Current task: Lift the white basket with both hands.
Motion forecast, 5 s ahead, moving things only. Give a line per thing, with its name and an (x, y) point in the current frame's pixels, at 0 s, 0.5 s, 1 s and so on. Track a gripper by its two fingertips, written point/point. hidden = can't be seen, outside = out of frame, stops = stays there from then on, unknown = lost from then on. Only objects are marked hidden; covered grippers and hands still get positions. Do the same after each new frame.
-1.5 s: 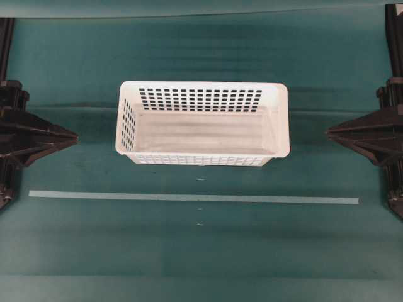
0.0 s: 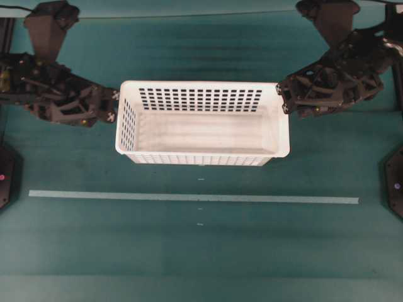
white perforated plastic basket: (202, 123) (202, 123) (202, 123) (202, 123) (202, 123) (203, 123) (202, 122) (202, 126) (202, 130) (201, 147) (201, 170)
robot's left gripper: (121, 113)/(121, 113) (122, 114)/(125, 114) (104, 116)/(143, 118) (114, 127)/(151, 130) (123, 131)/(158, 133) (140, 131)/(146, 132) (139, 132)/(143, 132) (139, 130)/(142, 130) (138, 131)/(142, 132) (137, 156)/(141, 157) (134, 180)/(138, 181)
robot's right gripper: (298, 110)/(298, 110) (293, 114)/(298, 112) (260, 112)/(301, 107) (251, 123)/(291, 122) (252, 132)/(290, 132) (263, 132)/(273, 132) (262, 130)/(270, 131) (259, 128)/(267, 128) (261, 129)/(268, 129) (262, 157)/(270, 157) (263, 184)/(271, 183)

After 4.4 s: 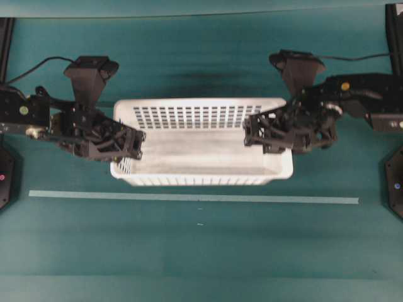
white perforated plastic basket: (201, 142) (201, 169) (201, 179) (201, 182) (201, 185) (201, 186) (201, 186) (202, 186) (201, 185) (200, 182) (200, 182)
robot's left gripper: (138, 151)/(142, 151) (134, 177)/(138, 178) (135, 187)/(139, 188) (136, 194)/(140, 195) (133, 195)/(137, 196) (133, 195)/(137, 196) (122, 193)/(149, 201) (120, 192)/(151, 201) (115, 187)/(144, 195) (84, 168)/(99, 175) (53, 146)/(50, 163)
robot's right gripper: (261, 150)/(269, 150) (263, 180)/(271, 179) (265, 193)/(273, 193) (265, 197)/(273, 196) (263, 197)/(271, 197) (262, 197)/(269, 197) (251, 198)/(283, 196) (252, 197)/(291, 195) (250, 181)/(288, 182) (263, 144)/(292, 145) (292, 157)/(298, 135)

